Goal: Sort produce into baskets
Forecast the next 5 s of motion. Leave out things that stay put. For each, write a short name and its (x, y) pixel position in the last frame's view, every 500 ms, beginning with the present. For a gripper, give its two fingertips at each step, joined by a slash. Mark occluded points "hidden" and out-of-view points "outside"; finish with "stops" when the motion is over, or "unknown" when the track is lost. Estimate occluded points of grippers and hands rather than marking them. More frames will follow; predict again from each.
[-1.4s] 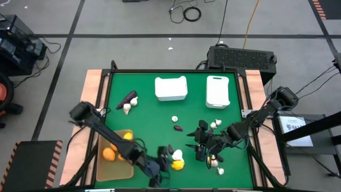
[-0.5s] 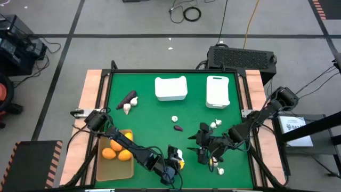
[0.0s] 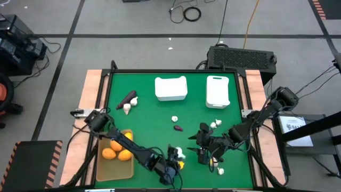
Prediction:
yellow lemon: (177, 165) hidden hidden hidden hidden hidden hidden (108, 173) stops
robot's left gripper: (181, 161)/(177, 173) (181, 160)/(177, 172) (180, 161)/(177, 171) (151, 153)/(150, 163) (121, 149)/(123, 160) (113, 161)/(116, 171) (114, 158)/(117, 170) (119, 154)/(121, 167) (132, 122)/(134, 134) (126, 89)/(133, 97) (124, 89)/(130, 96)

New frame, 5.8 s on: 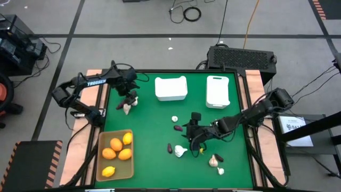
long purple eggplant: (127, 99) (126, 99) (125, 99) (127, 93) hidden hidden hidden hidden (174, 94) stops
robot's left gripper: (125, 95)/(130, 102) (126, 95)/(131, 102) (125, 95)/(129, 99) (129, 88)/(132, 92) (148, 75)/(151, 80) (167, 77)/(169, 82) (171, 83)/(174, 88) (171, 82)/(174, 89) (167, 77)/(171, 86) (158, 88)/(162, 98) (155, 98)/(158, 105)
robot's right gripper: (182, 135)/(183, 127) (182, 135)/(183, 127) (182, 135)/(183, 127) (183, 134)/(184, 126) (188, 121)/(189, 114) (193, 111)/(196, 104) (197, 108)/(200, 104) (197, 106)/(197, 106) (194, 111)/(194, 111) (189, 118)/(189, 118) (180, 126)/(181, 124)

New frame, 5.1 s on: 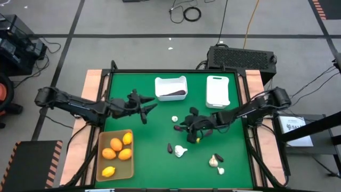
small purple eggplant: (178, 128) (178, 128) (178, 128) (175, 122) (169, 104) (173, 87) (166, 88) (162, 91) stops
robot's left gripper: (155, 98)/(158, 104) (156, 104)/(157, 106) (156, 105)/(157, 106) (156, 105)/(157, 107) (156, 105)/(157, 107) (154, 105)/(155, 106) stops
robot's right gripper: (179, 127)/(180, 125) (177, 131)/(178, 124) (176, 129)/(178, 123) (174, 128)/(174, 126) (167, 102)/(168, 100) (172, 87)/(174, 83) (173, 87)/(176, 82) (193, 117)/(195, 112) (210, 137)/(208, 131) (208, 139)/(206, 133) (210, 137)/(208, 132)

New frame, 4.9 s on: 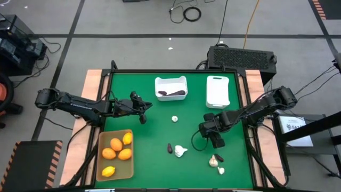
small purple eggplant: hidden hidden hidden hidden (179, 88) (176, 80) (169, 84) (162, 87) stops
robot's right gripper: (210, 137)/(208, 131) (210, 137)/(209, 132) (209, 136)/(208, 134) (190, 125)/(190, 124) (178, 87)/(178, 86) (175, 80)/(176, 79) (174, 82)/(176, 77) (177, 113)/(178, 107) (202, 144)/(204, 138) (223, 155)/(225, 148) (223, 162)/(224, 155)

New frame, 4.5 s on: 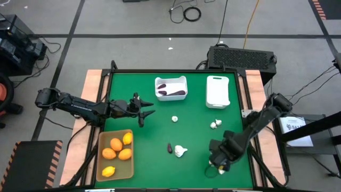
small dark eggplant: hidden hidden hidden hidden hidden (187, 120) (179, 89) (175, 81) (171, 85) stops
robot's left gripper: (154, 105)/(155, 111) (154, 104)/(155, 111) (154, 104)/(155, 111) (154, 104)/(155, 111) (154, 105)/(155, 111) (154, 105)/(155, 111) (152, 103)/(154, 109) (152, 101)/(154, 108) (152, 102)/(154, 108) (155, 116)/(154, 123) (167, 142)/(164, 149)
robot's right gripper: (223, 155)/(225, 148) (223, 162)/(224, 155) (220, 163)/(222, 156) (220, 161)/(221, 157) (219, 149)/(220, 147) (184, 119)/(184, 117) (177, 86)/(178, 84) (175, 79)/(176, 77) (172, 86)/(175, 80) (176, 122)/(176, 115) (187, 138)/(187, 130)

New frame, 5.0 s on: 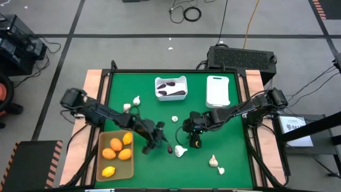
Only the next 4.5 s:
small purple eggplant: (169, 148) (169, 148) (169, 148) (169, 148) hidden (176, 99) hidden (170, 88) stops
robot's left gripper: (167, 142)/(164, 149) (173, 148)/(169, 154) (173, 147)/(169, 153) (171, 147)/(169, 150) (174, 122)/(173, 125) (175, 91)/(176, 94) (172, 79)/(174, 82) (171, 79)/(175, 83) (163, 82)/(167, 86) (145, 91)/(149, 96)
robot's right gripper: (187, 138)/(187, 130) (189, 143)/(189, 135) (188, 143)/(188, 135) (188, 143)/(187, 135) (192, 138)/(192, 130) (203, 132)/(204, 124) (207, 134)/(207, 126) (206, 137)/(206, 129) (200, 144)/(199, 136) (194, 150)/(193, 143)

